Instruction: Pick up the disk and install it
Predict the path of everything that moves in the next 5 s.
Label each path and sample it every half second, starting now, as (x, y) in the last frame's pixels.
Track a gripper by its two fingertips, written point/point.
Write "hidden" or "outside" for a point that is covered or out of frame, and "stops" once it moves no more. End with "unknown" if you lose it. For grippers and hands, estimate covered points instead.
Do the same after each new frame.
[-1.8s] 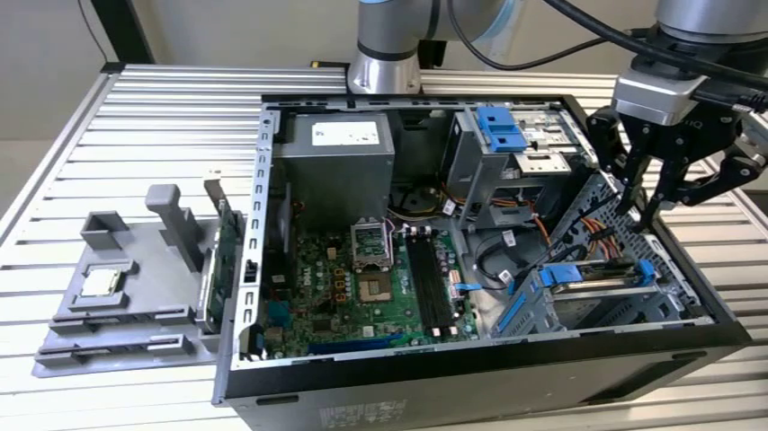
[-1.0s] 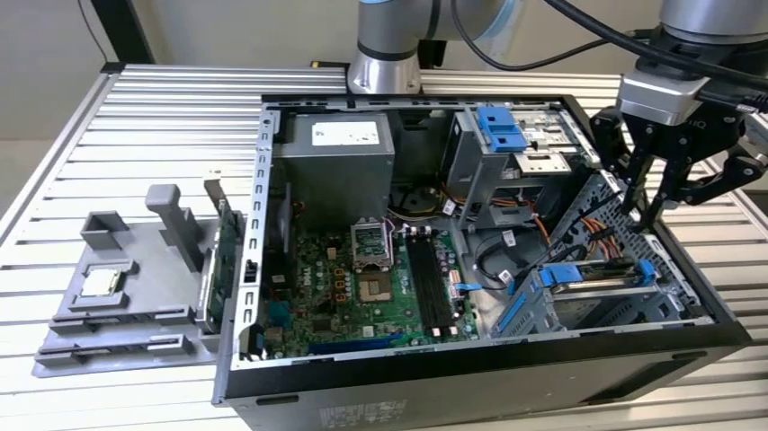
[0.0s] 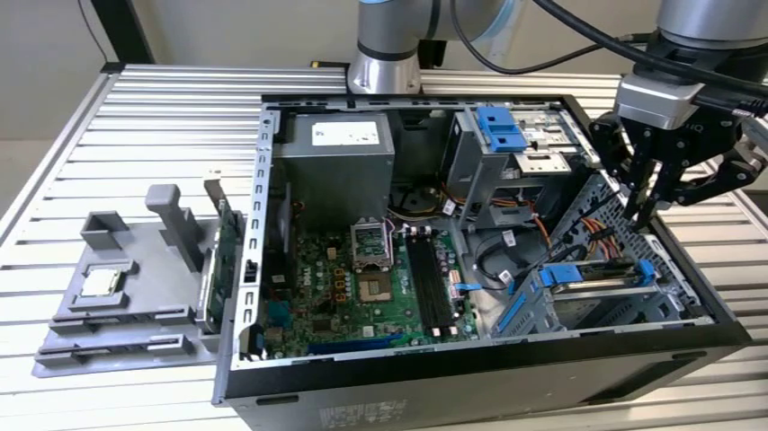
gripper: (601, 189)/(693, 228) (601, 189)/(693, 228) (624, 205)/(662, 221) (640, 217)/(640, 217) (640, 217)/(640, 217) (640, 217)/(640, 217) (640, 217)/(640, 217) (640, 217)/(640, 217) (641, 216)/(641, 216) (647, 215)/(647, 215) (656, 216)/(656, 216)

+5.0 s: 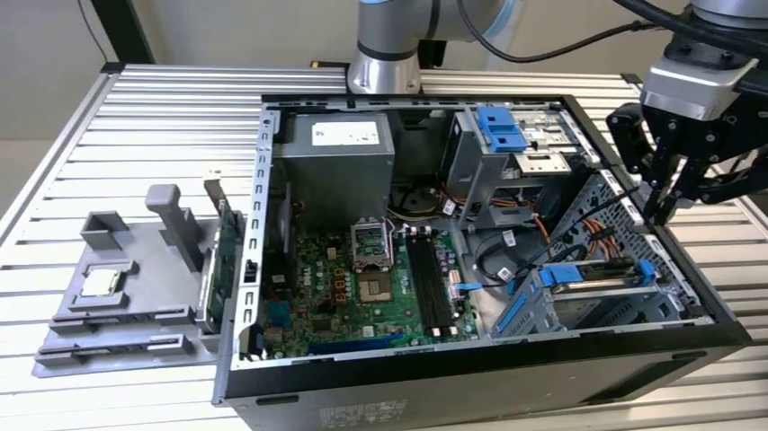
black SATA cable: (565, 235) (570, 232) (574, 231) (575, 231) (577, 238) (577, 241) (574, 240) (570, 240) (564, 243) (559, 247) (556, 249)
gripper: (656, 216)/(656, 216) (667, 216)/(667, 216) (672, 217)/(672, 217) (672, 218)/(672, 218) (679, 232)/(679, 232) (686, 250)/(686, 250) (678, 248)/(678, 248) (664, 237)/(664, 237) (653, 242)/(653, 242) (643, 250)/(643, 250) (638, 256)/(638, 256)

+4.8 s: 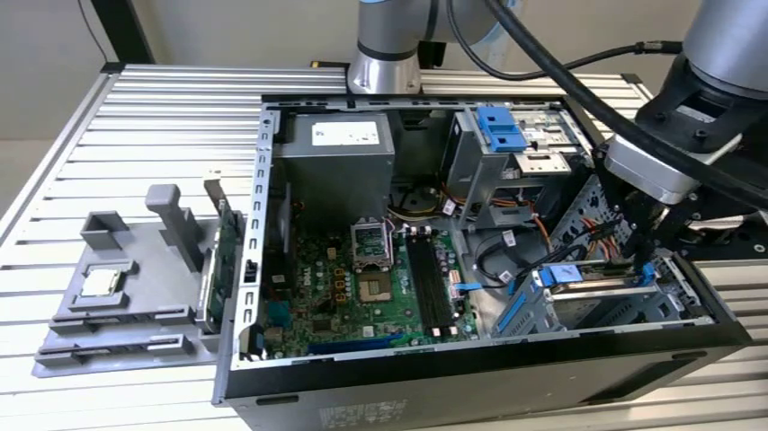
gripper: (640, 255)/(640, 255) (634, 256)/(634, 256) (625, 250)/(625, 250) (621, 249)/(621, 249) (617, 251)/(617, 251) stops

